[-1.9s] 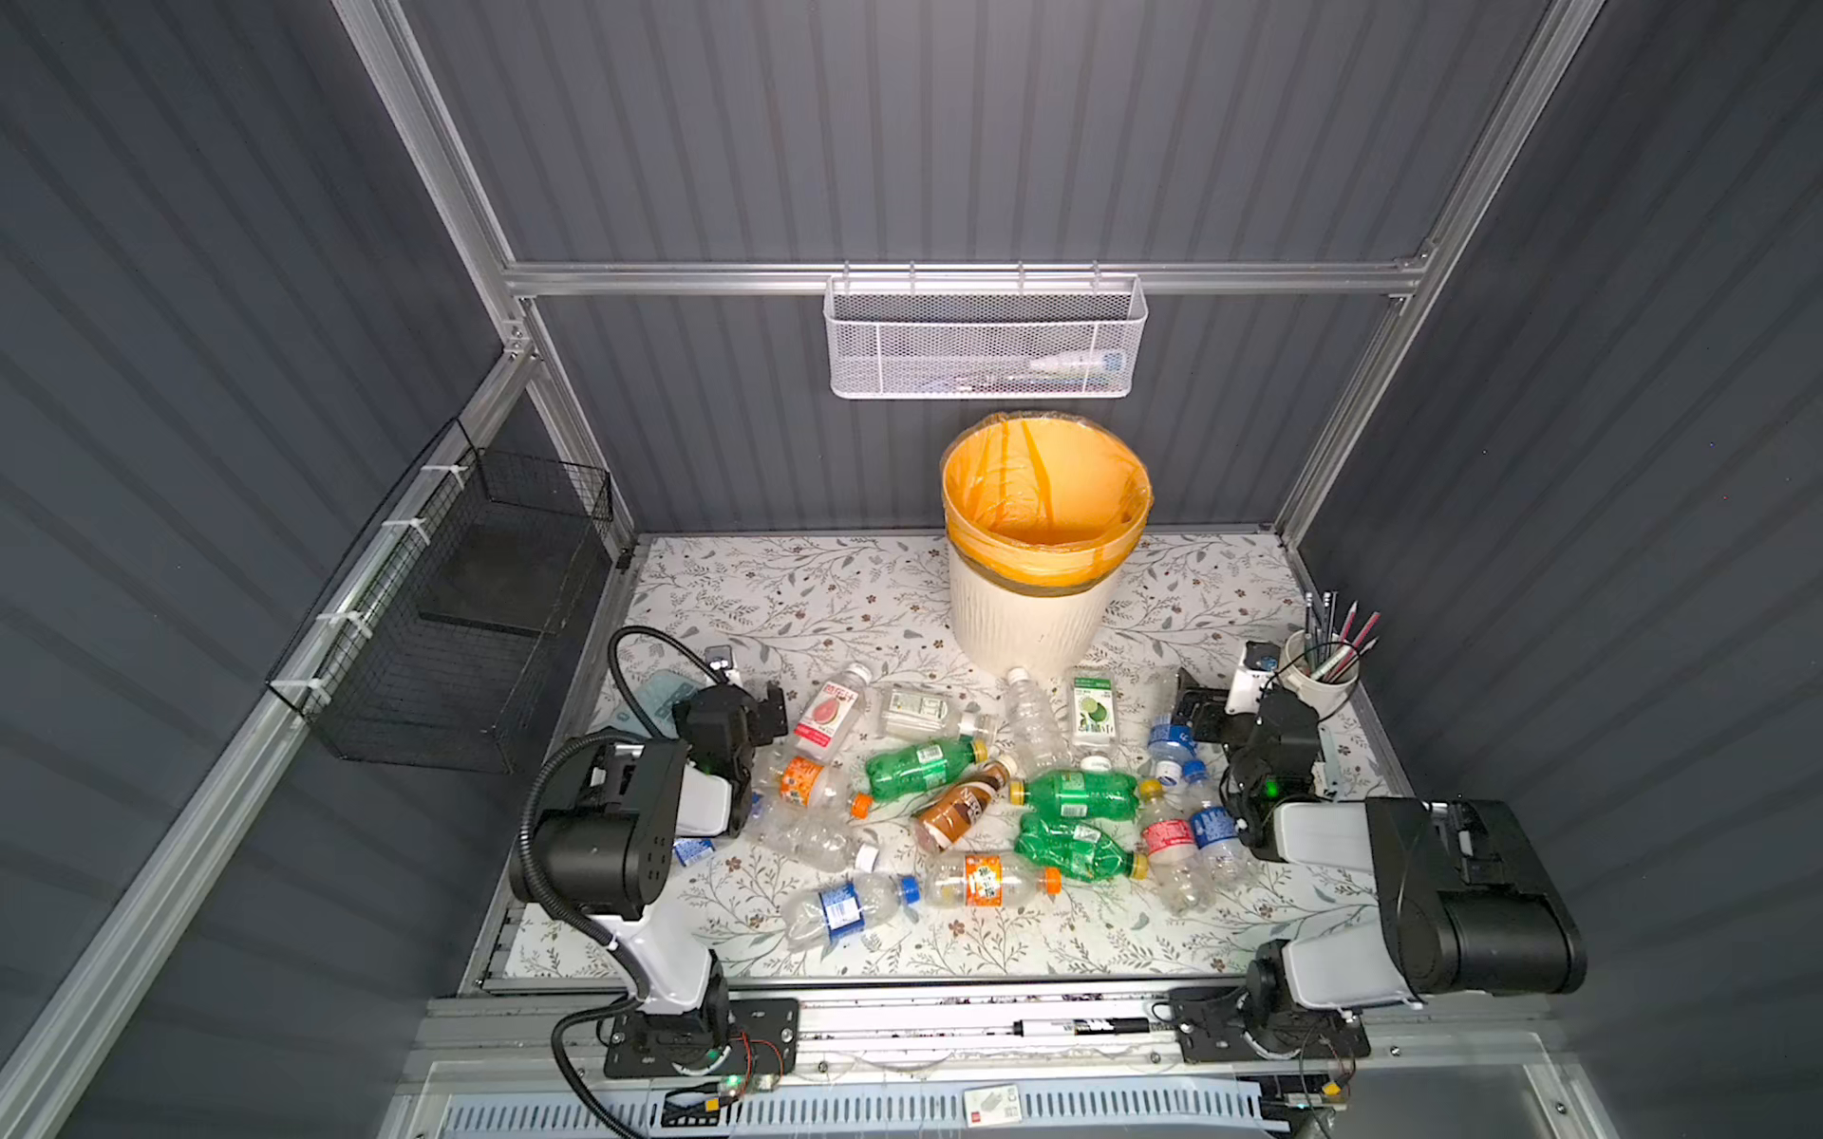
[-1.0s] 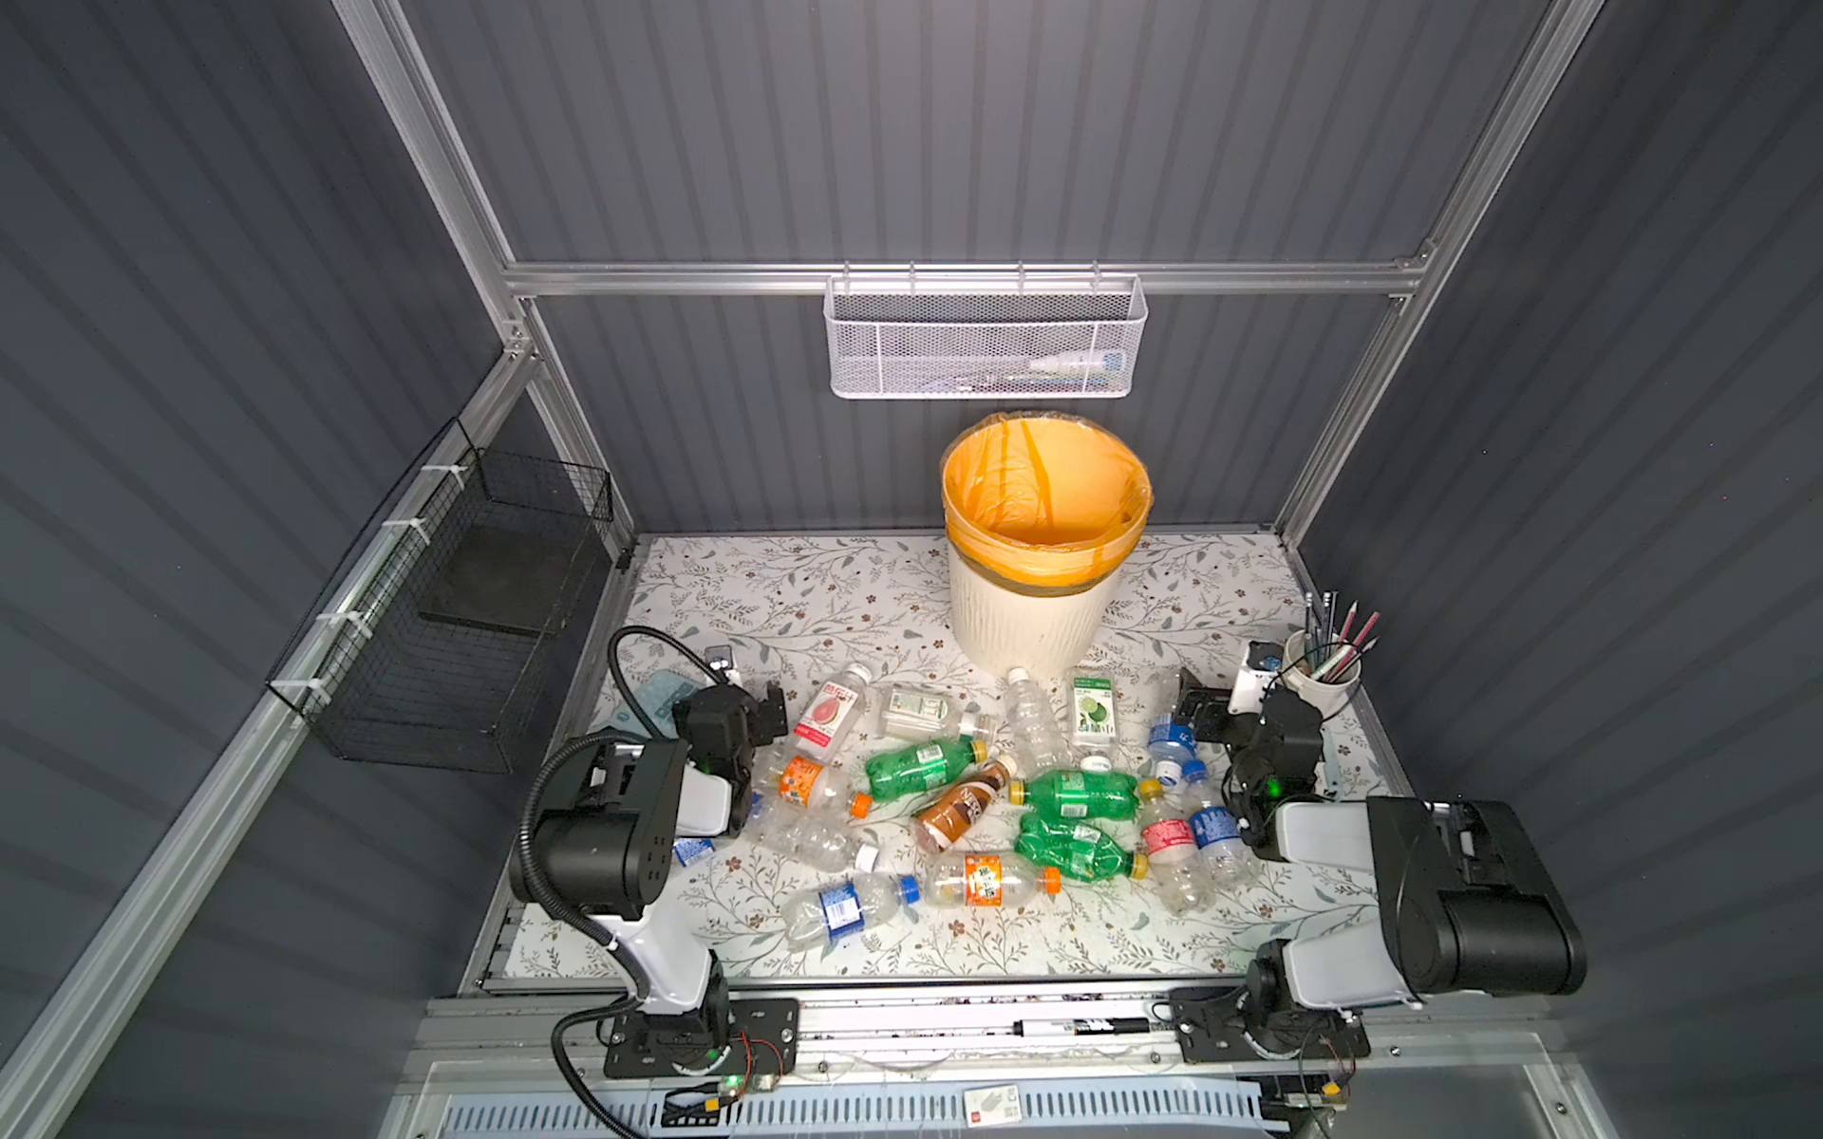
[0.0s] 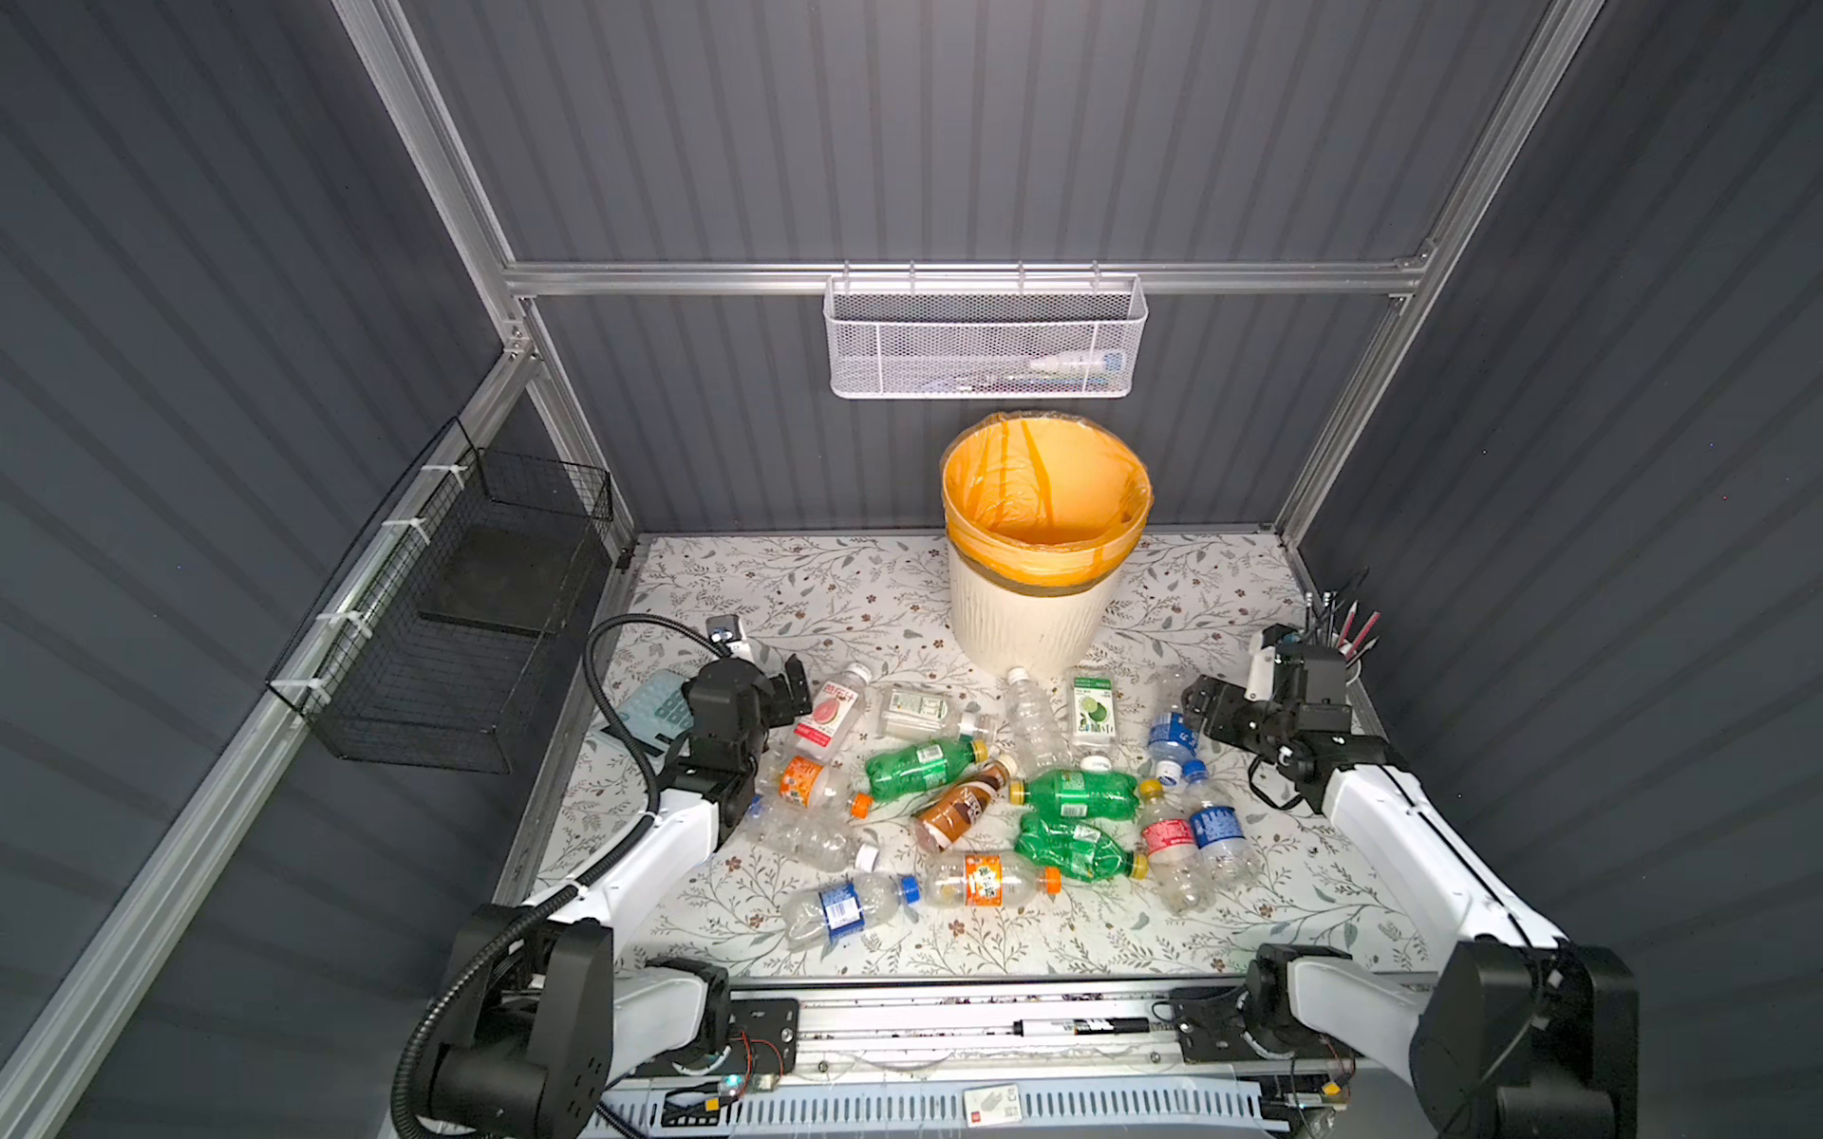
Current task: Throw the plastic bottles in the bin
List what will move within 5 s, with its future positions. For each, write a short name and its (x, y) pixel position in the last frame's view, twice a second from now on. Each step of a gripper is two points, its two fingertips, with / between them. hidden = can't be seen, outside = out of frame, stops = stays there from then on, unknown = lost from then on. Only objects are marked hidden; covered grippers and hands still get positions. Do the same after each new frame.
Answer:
blue-label bottle with white cap: (1171, 735) (1171, 735) (1186, 697) (1202, 659) (1250, 510) (1099, 433) hidden hidden hidden hidden hidden
robot's left gripper: (719, 671)/(791, 659) (719, 690)/(792, 678) (714, 699)/(787, 685) (711, 704)/(784, 689) (712, 706)/(784, 691) (716, 711)/(787, 696) (723, 712)/(795, 699) (763, 696)/(829, 698) (798, 697)/(858, 712) (808, 701)/(858, 716) (814, 692)/(853, 703)
robot's right gripper: (1184, 695)/(1245, 715) (1157, 686)/(1205, 704) (1151, 700)/(1193, 716) (1159, 679)/(1188, 691) (1301, 478)/(1335, 493) (1047, 438)/(1111, 442) (1133, 493)/(1207, 498) (1164, 630)/(1232, 646) (1186, 660)/(1251, 685) stops

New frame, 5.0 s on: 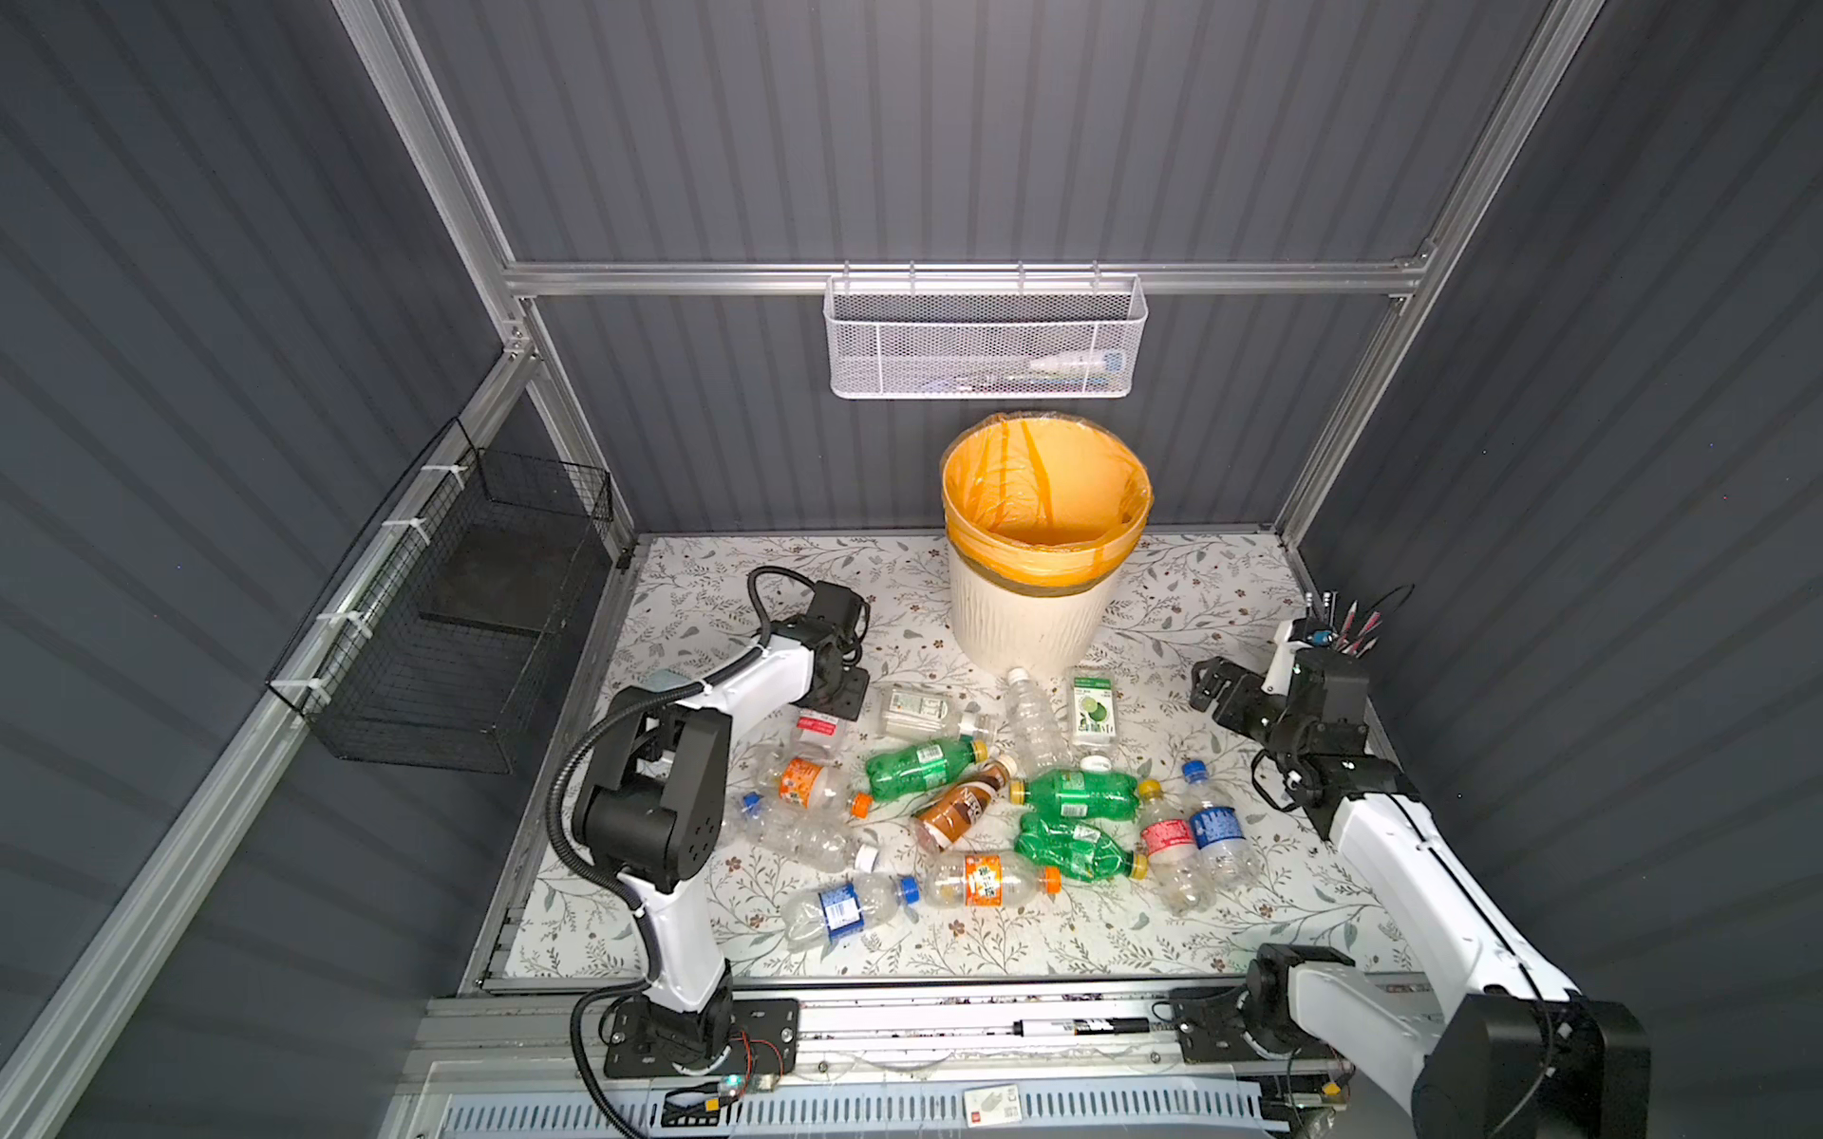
red-label bottle with white cap: (823, 703) (795, 507) (1071, 484) hidden hidden hidden hidden hidden hidden hidden hidden
blue-label bottle with blue cap: (1213, 826) (1213, 826) (1213, 826) (1213, 826) (1213, 826) (1211, 826) (1204, 824) (1253, 727) (1245, 518) (1102, 493) hidden
robot's left gripper: (814, 692)/(853, 702) (773, 507)/(823, 505) (1005, 433)/(1079, 454) (937, 429)/(1018, 447) (886, 537)/(965, 556) (839, 599)/(919, 615) (823, 631)/(902, 645) (815, 658)/(893, 668) (803, 695)/(878, 702) (801, 700)/(876, 703) (789, 703)/(866, 702)
robot's right gripper: (1195, 668)/(1258, 695) (1219, 669)/(1283, 700) (1220, 672)/(1283, 703) (1214, 714)/(1279, 753) (1182, 767)/(1252, 805) (1185, 809)/(1243, 842) (1184, 805)/(1226, 832) (1211, 735)/(1247, 758) (1336, 493)/(1372, 516) (1076, 450)/(1137, 468) (1153, 521)/(1221, 537)

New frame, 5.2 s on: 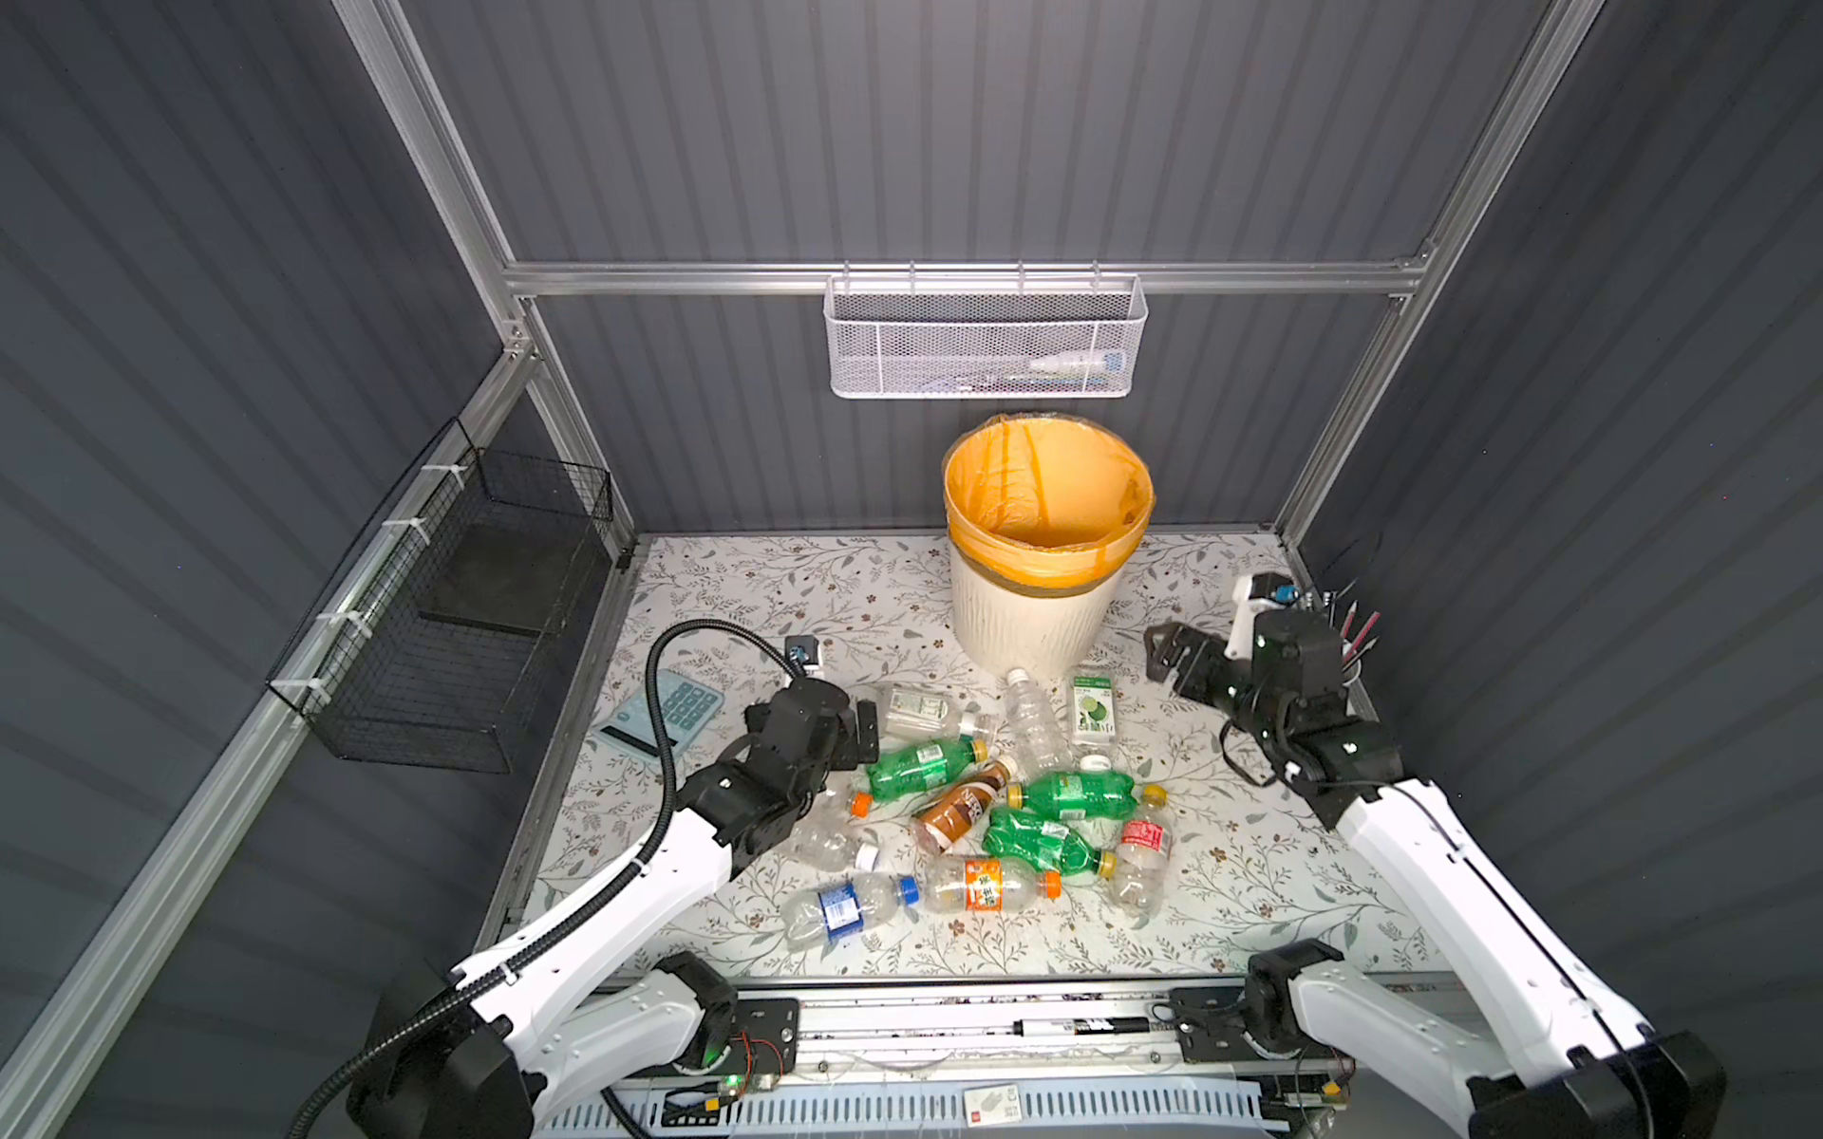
red-label bottle with yellow cap: (1142, 851) (1142, 851) (1142, 853) (1196, 782) (1253, 663) (1248, 424) hidden hidden hidden hidden hidden
robot's right gripper: (1148, 629)/(1213, 652) (1144, 788)/(1202, 826) (1126, 829)/(1178, 865) (1134, 833)/(1170, 856) (1258, 649)/(1298, 671) (1140, 381)/(1188, 397) (1152, 468)/(1222, 483) (1143, 639)/(1209, 656) (1120, 710)/(1183, 729) (1071, 710)/(1135, 723) (1078, 701)/(1137, 712)

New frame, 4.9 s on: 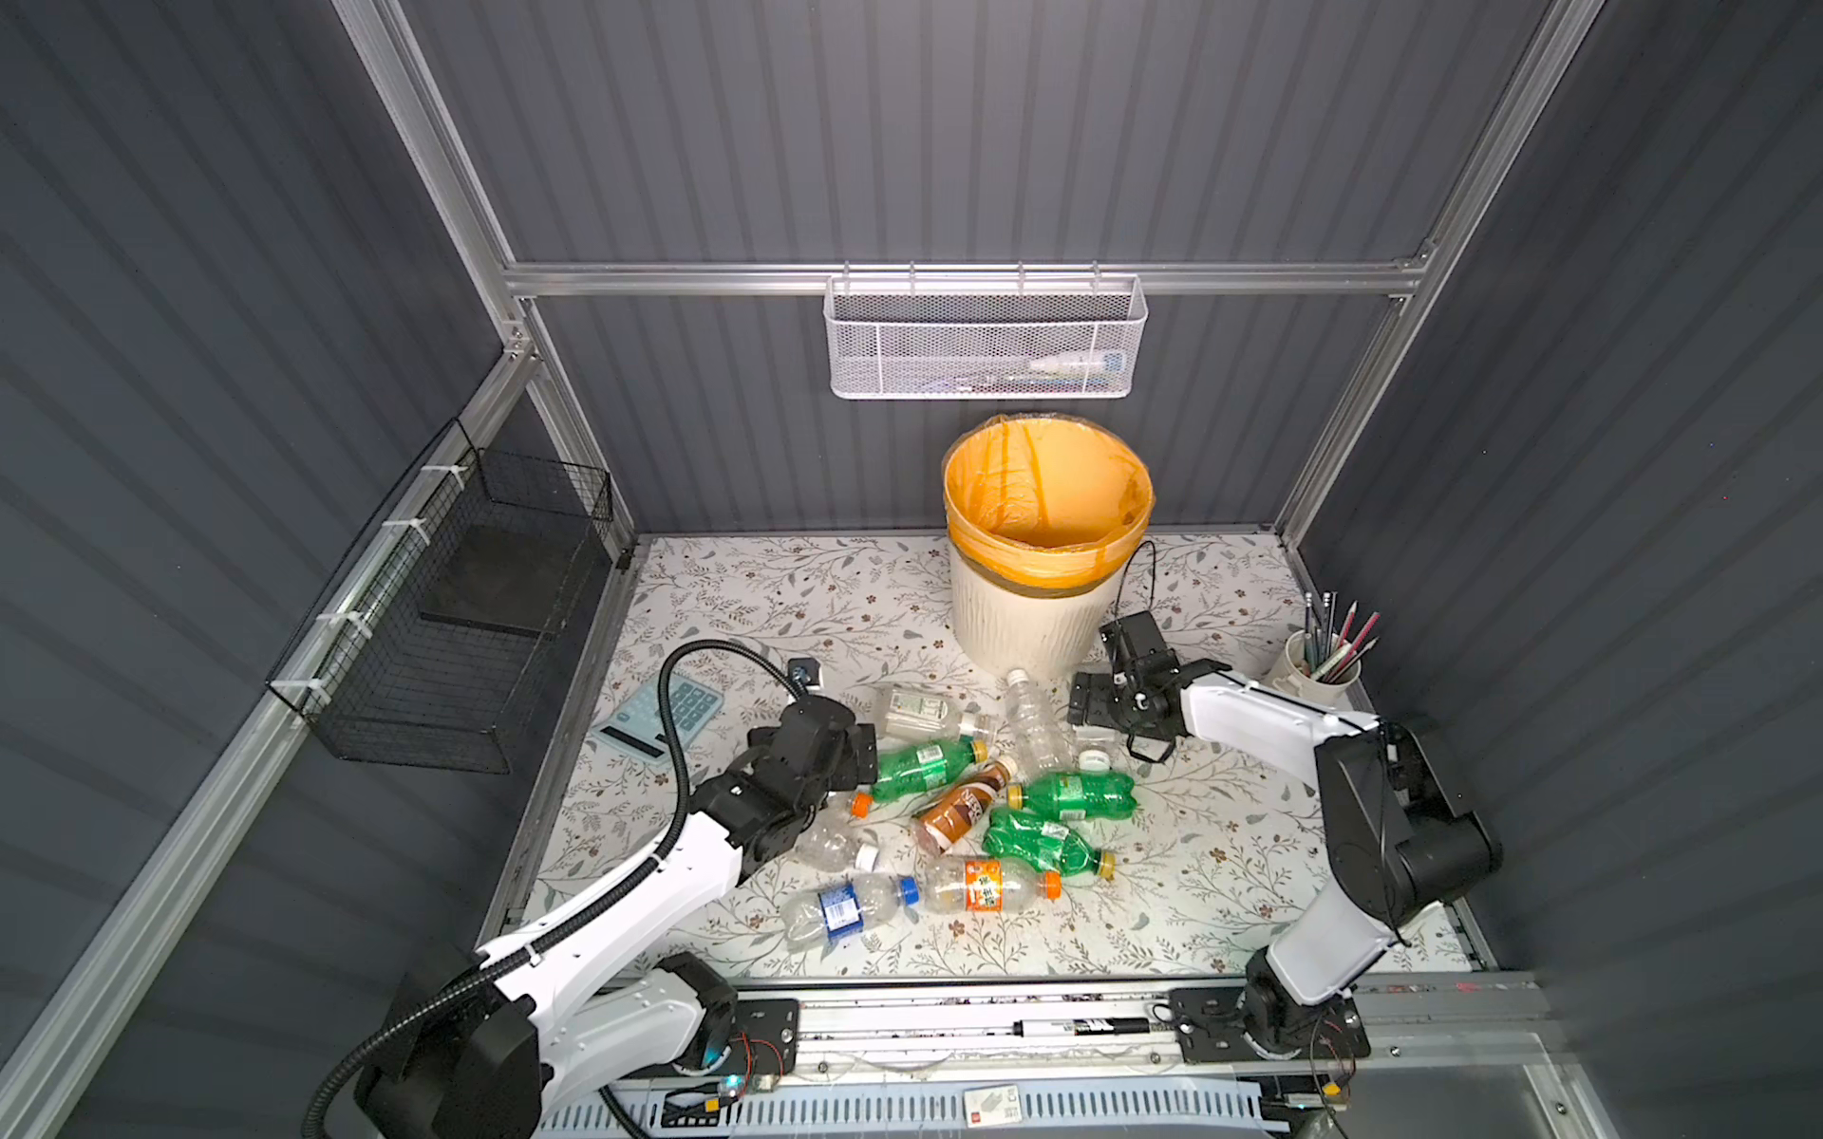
clear bottle with green-white label: (1094, 712) (1137, 713) (1151, 718) (1153, 720) (1190, 668) (1358, 443) (1059, 523) hidden hidden hidden hidden
robot's left gripper: (789, 733)/(865, 731) (787, 733)/(862, 731) (791, 730)/(865, 728) (790, 732)/(865, 729) (789, 733)/(863, 730) (796, 734)/(870, 732) (801, 732)/(874, 730) (805, 726)/(879, 730) (868, 741)/(934, 781) (965, 815)/(991, 897) (977, 853)/(984, 919)
robot's right gripper: (1075, 705)/(1138, 716) (1122, 703)/(1177, 719) (1131, 703)/(1196, 725) (1123, 713)/(1178, 730) (1162, 664)/(1202, 680) (1329, 439)/(1374, 460) (1061, 459)/(1125, 470) (1150, 534)/(1222, 538) (1170, 677)/(1238, 695) (1183, 681)/(1246, 708) (1184, 686)/(1246, 715)

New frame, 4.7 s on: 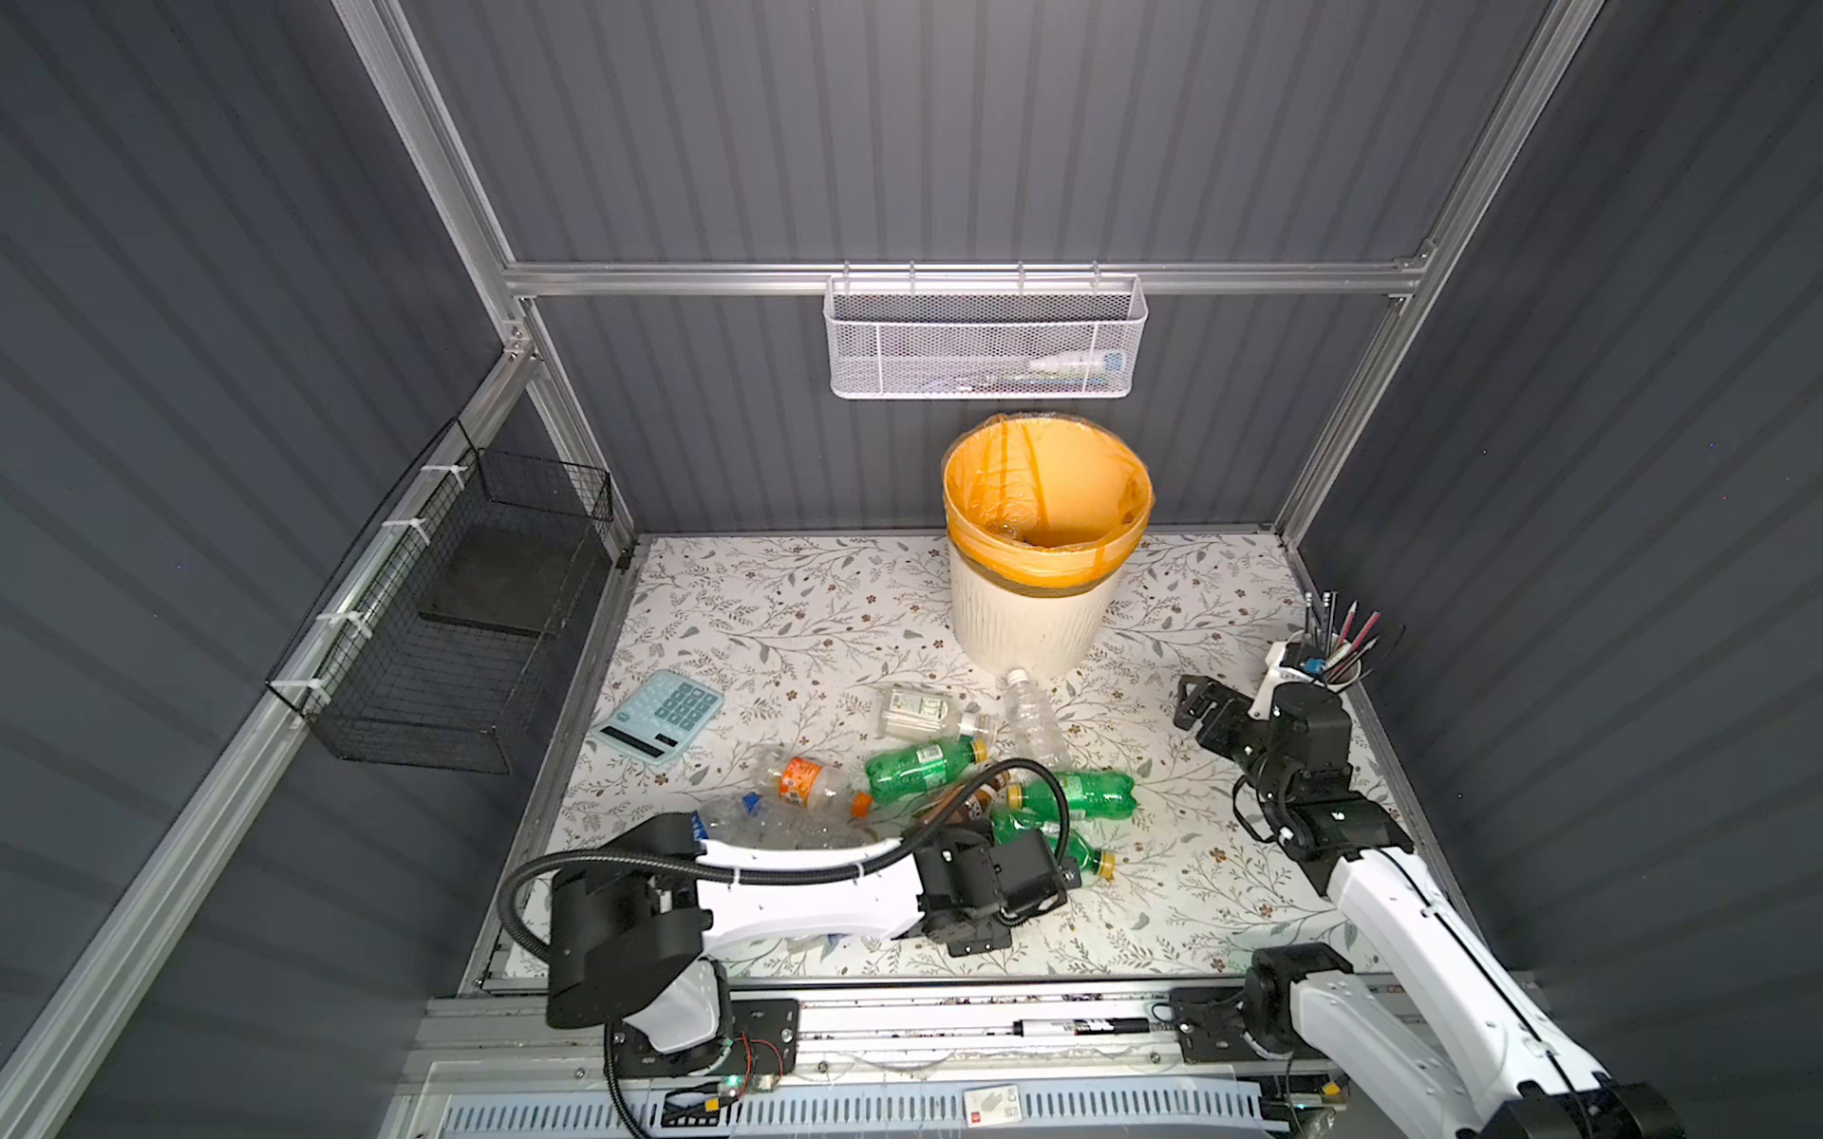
orange-label bottle with orange cap: hidden hidden hidden hidden (1023, 449) (1048, 489) (1045, 526) stops
robot's left gripper: (974, 842)/(986, 917) (983, 859)/(988, 917) (990, 863)/(995, 905) (990, 688)/(1017, 727) (1015, 356)/(1058, 380) (1007, 422)/(1082, 457) (894, 525)/(975, 552) (724, 606)/(803, 600) (700, 663)/(776, 646) stops
robot's right gripper: (1183, 680)/(1246, 709) (1185, 687)/(1247, 716) (1186, 690)/(1247, 721) (1187, 686)/(1245, 718) (1178, 680)/(1234, 710) (1178, 688)/(1236, 715) (1144, 694)/(1204, 709) (981, 735)/(1039, 698) (843, 902)/(869, 817) (834, 959)/(837, 876) (840, 956)/(839, 895)

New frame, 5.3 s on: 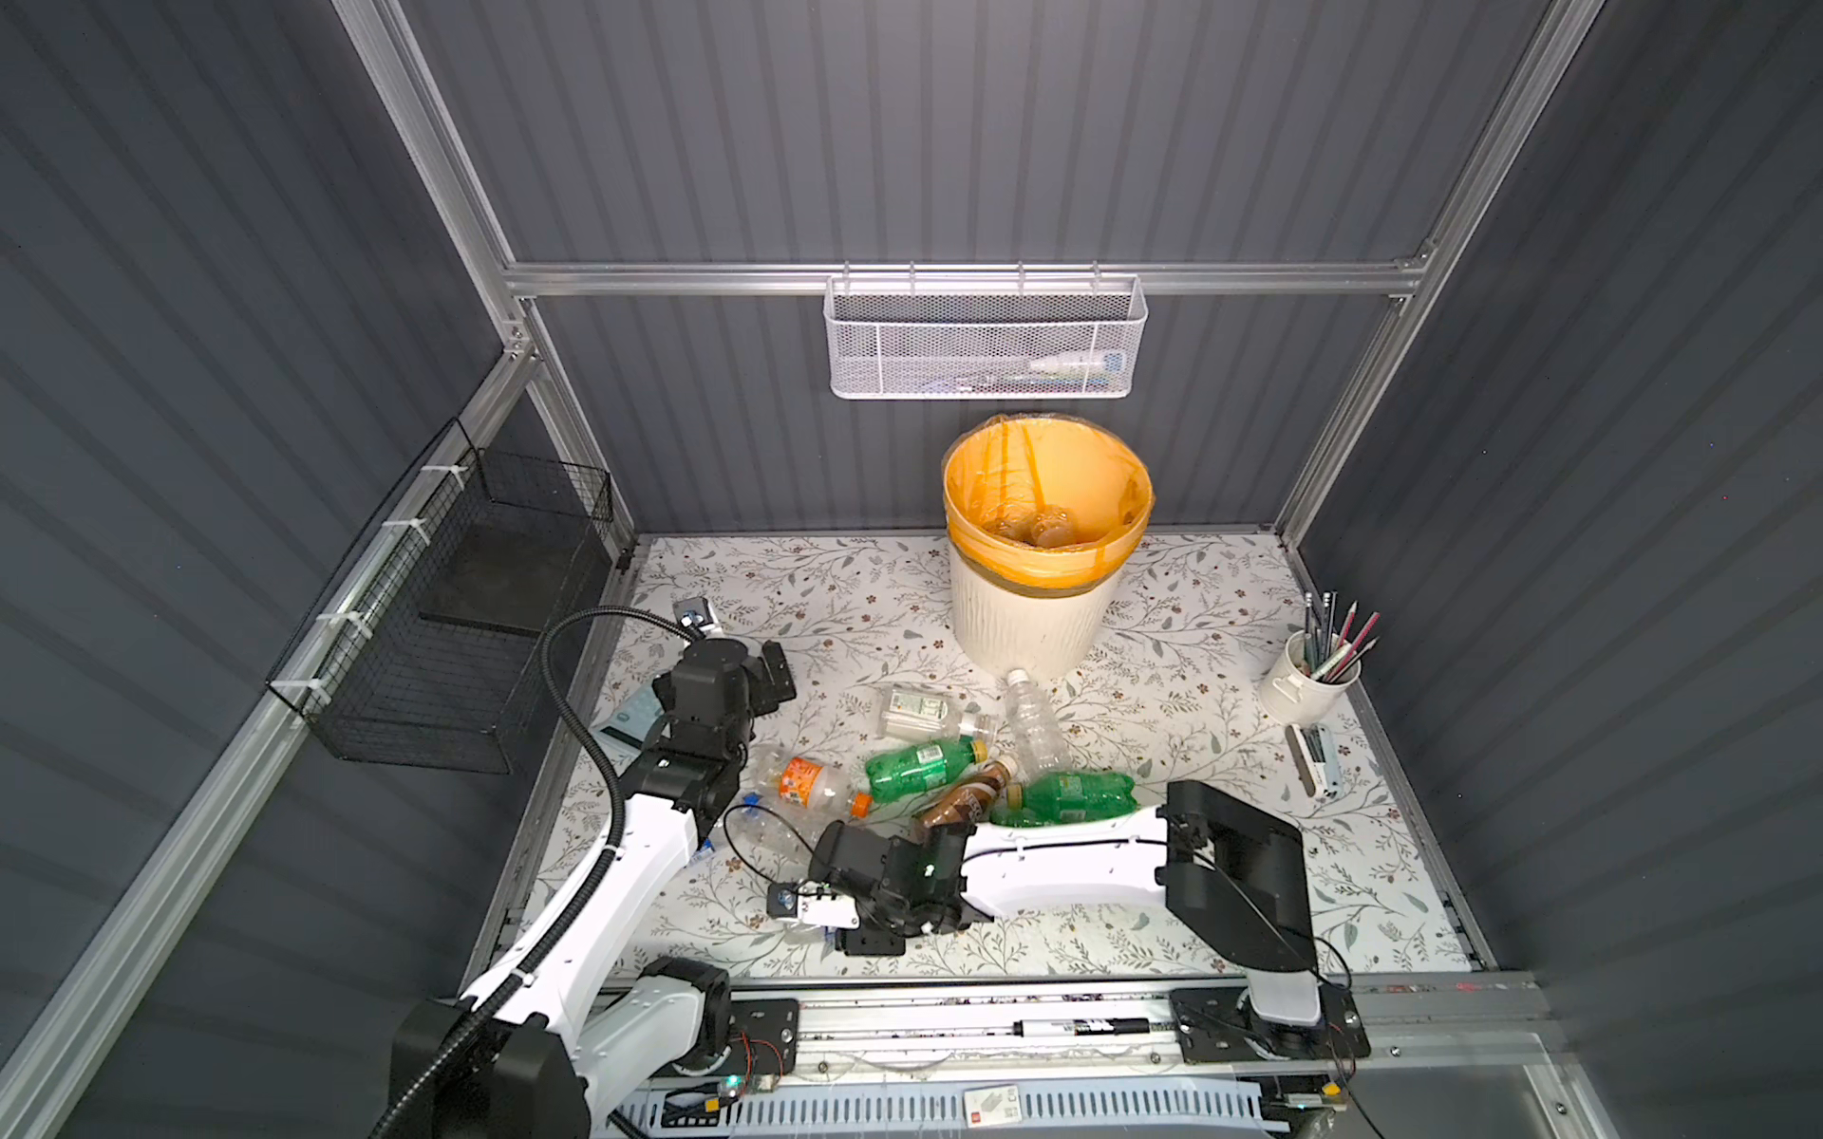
clear bottle with blue-white label: (849, 908) (990, 751) (1118, 526) (1057, 504) (1034, 528) stops
robot's left gripper: (693, 667)/(769, 646) (704, 671)/(779, 653) (729, 673)/(801, 658) (738, 674)/(808, 657) (736, 696)/(802, 672) (751, 759)/(814, 721) (753, 821)/(812, 768) (756, 865)/(810, 808) (774, 863)/(823, 812) (787, 863)/(829, 817) (791, 850)/(824, 814)
robot's right gripper: (839, 940)/(840, 900) (930, 773)/(949, 737) (1129, 544)/(1179, 520) (1048, 483)/(1125, 450) (1107, 555)/(1190, 534) (1122, 652)/(1199, 644) (1135, 666)/(1213, 665) stops

